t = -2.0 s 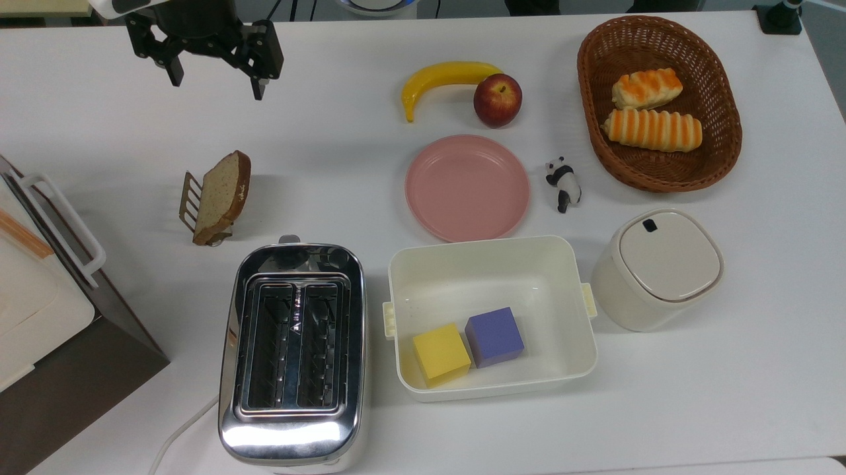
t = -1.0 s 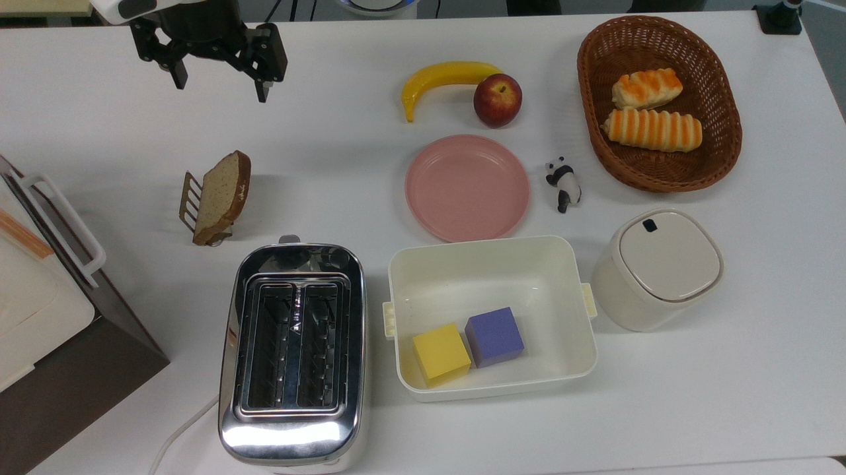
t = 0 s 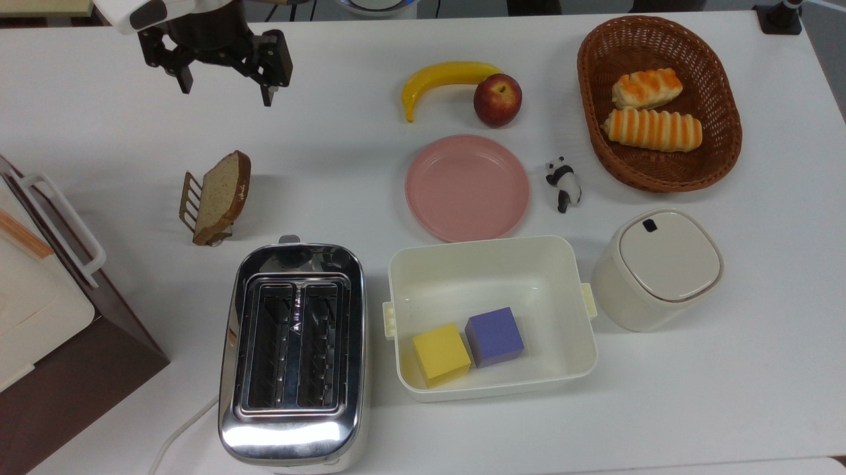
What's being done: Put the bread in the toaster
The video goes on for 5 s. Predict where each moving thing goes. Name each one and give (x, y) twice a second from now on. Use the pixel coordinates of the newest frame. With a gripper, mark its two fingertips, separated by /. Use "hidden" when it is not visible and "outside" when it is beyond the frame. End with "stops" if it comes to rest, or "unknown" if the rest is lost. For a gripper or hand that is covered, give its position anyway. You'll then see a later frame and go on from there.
slice of brown bread: (222, 198) (222, 198) (222, 198) (222, 198) (222, 198) (222, 198) (222, 198) (222, 198) (220, 199) (217, 199) (201, 191)
gripper: (193, 88)/(267, 99) (193, 101)/(265, 114) (202, 115)/(271, 127) (218, 138)/(284, 147) (216, 159)/(271, 167) (234, 166)/(256, 169) (223, 163)/(264, 169) (221, 165)/(264, 171) (235, 168)/(249, 170) (233, 168)/(241, 169) (216, 153)/(224, 154)

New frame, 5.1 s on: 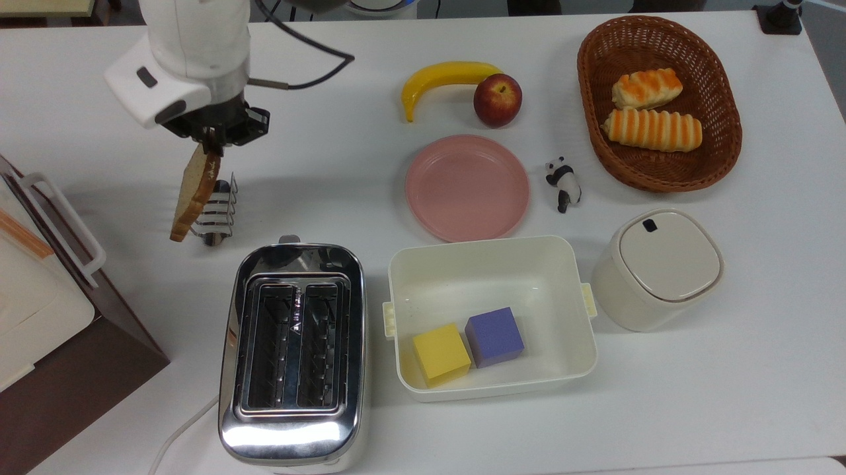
slice of brown bread: (196, 189) (180, 206) (171, 252) (213, 304) (257, 322) (271, 324) (284, 309) (287, 299) (279, 313) (283, 338) (282, 339)
gripper: (212, 148)/(220, 149) (204, 155)/(213, 156) (204, 199)/(210, 200) (250, 239)/(257, 240) (301, 261)/(307, 262) (314, 265)/(320, 266) (322, 248)/(328, 248) (325, 233)/(330, 233) (293, 238)/(304, 239) (273, 234)/(316, 238) (257, 225)/(323, 231)

